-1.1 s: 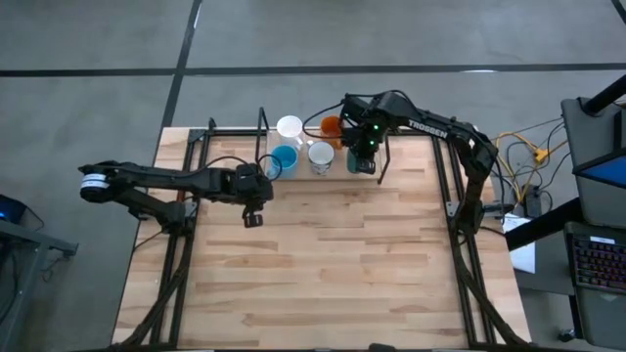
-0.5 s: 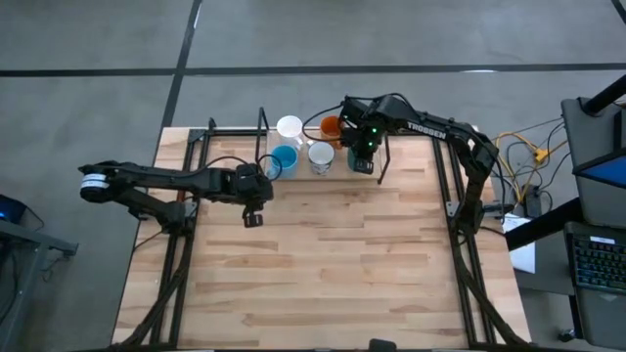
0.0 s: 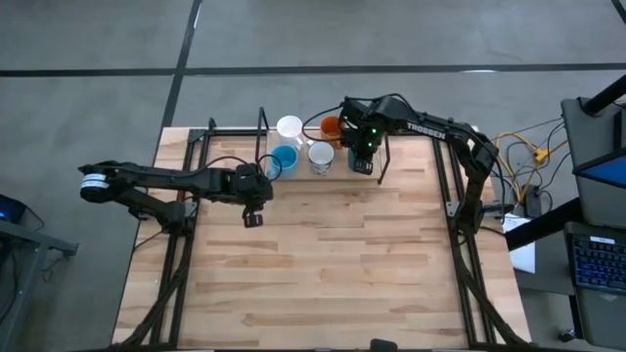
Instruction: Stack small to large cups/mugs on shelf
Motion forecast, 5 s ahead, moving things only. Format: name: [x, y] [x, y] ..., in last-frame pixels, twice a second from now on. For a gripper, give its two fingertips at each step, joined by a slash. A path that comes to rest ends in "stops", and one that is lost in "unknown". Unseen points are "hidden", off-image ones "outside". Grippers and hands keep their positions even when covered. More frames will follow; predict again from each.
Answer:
robot's left gripper: [265, 195]/[265, 200] [264, 195]/[265, 200] [263, 195]/[264, 200] [257, 165]/[259, 170] [245, 171]/[247, 177] [242, 215]/[240, 220] [242, 237]/[239, 242] [243, 253]/[239, 258] [244, 257]/[241, 261] [248, 255]/[245, 260] [222, 271]/[216, 275]
robot's right gripper: [357, 161]/[357, 161] [357, 163]/[358, 160] [355, 159]/[356, 150] [348, 148]/[350, 136] [395, 176]/[395, 176] [418, 208]/[418, 208] [394, 228]/[394, 228] [389, 237]/[389, 237] [384, 230]/[384, 230] [382, 229]/[382, 229] [385, 226]/[385, 225]

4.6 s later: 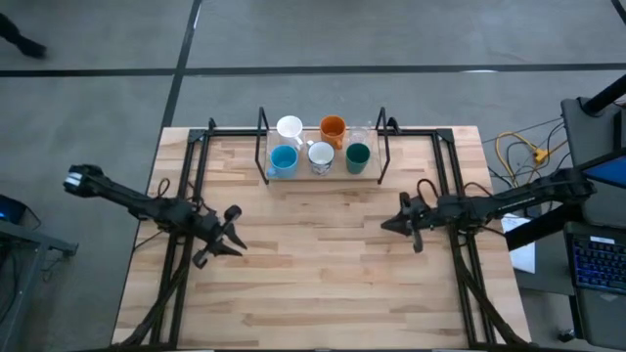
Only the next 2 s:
robot's left gripper: [249, 252]/[245, 257] [229, 266]/[223, 270] [240, 235]/[238, 241] [236, 239]/[232, 244] [233, 242]/[229, 247]
robot's right gripper: [380, 226]/[380, 226] [385, 223]/[385, 223] [387, 209]/[387, 208] [397, 194]/[397, 194] [406, 184]/[406, 184]

